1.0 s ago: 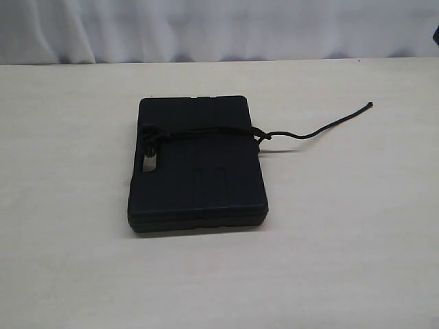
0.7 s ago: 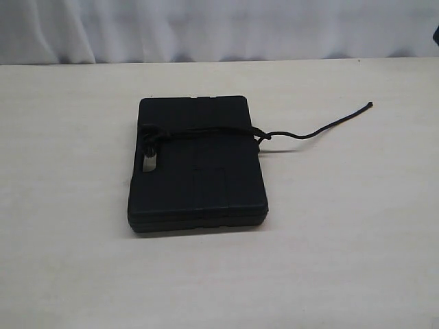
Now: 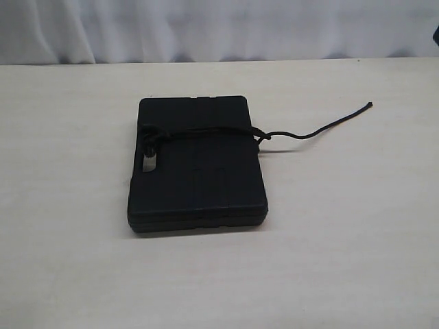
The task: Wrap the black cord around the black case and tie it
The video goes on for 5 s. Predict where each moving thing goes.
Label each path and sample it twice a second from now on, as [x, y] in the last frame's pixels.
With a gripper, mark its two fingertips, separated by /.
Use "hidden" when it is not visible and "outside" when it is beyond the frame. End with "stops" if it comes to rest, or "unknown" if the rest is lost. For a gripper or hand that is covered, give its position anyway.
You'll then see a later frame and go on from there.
robot's right gripper: [434, 30]/[437, 29] [434, 30]/[437, 29] [434, 30]/[437, 29] [433, 31]/[436, 30] outside outside outside outside outside outside outside

